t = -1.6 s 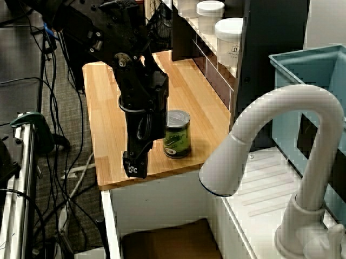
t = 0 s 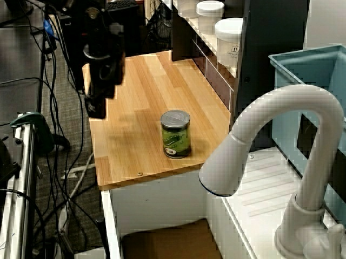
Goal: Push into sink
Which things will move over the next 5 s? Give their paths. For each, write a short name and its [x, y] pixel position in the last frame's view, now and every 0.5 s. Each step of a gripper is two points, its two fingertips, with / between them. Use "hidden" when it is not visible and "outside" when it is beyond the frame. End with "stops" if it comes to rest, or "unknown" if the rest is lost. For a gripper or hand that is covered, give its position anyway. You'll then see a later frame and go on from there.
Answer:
green tin can: [176, 134] [176, 134] [176, 134] [176, 134] [176, 134] [177, 137] [178, 142] [180, 152] [187, 186] [193, 220] [198, 240]
black robot gripper: [97, 118]/[98, 114] [107, 96]/[108, 92] [125, 71]/[126, 67] [144, 81]/[144, 77] [163, 90]/[163, 87] [172, 102]/[172, 98] [175, 116]/[175, 112] [177, 131]/[177, 126] [174, 152]/[175, 147] [171, 173]/[172, 168] [170, 187]/[171, 181]

